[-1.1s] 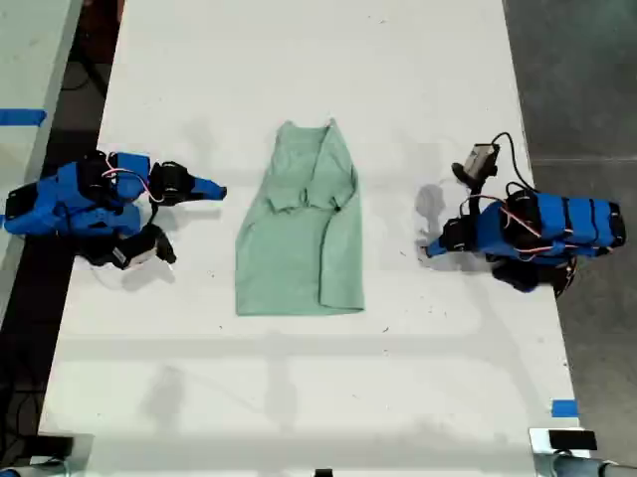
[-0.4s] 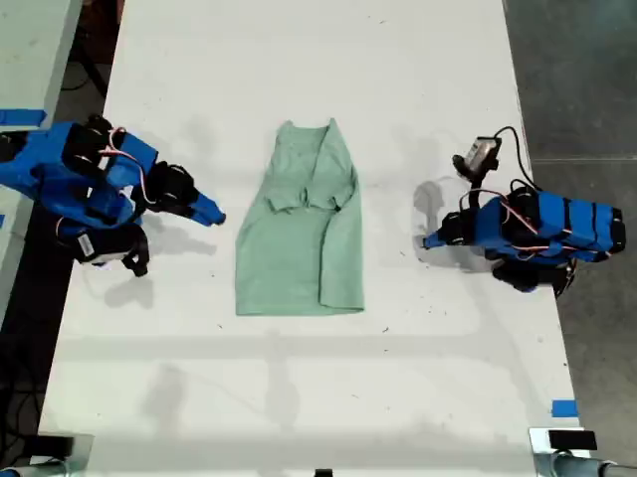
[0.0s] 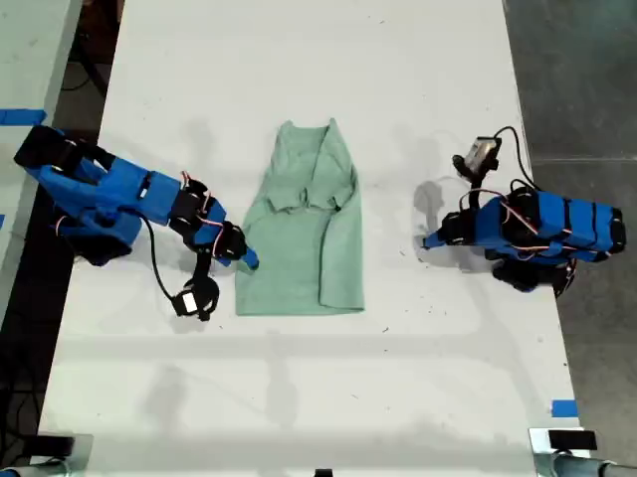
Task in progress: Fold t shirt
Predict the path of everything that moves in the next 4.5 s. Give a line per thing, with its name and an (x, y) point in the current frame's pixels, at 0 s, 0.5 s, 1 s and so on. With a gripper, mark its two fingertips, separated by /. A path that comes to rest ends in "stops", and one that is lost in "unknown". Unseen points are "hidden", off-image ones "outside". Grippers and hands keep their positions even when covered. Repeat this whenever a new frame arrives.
robot's left gripper: (241, 267)/(256, 269) (244, 269)/(247, 269) (250, 245)/(250, 245) (317, 256)/(319, 257) (309, 242)/(310, 242) (232, 185)/(232, 185) (231, 208)/(231, 208) stops

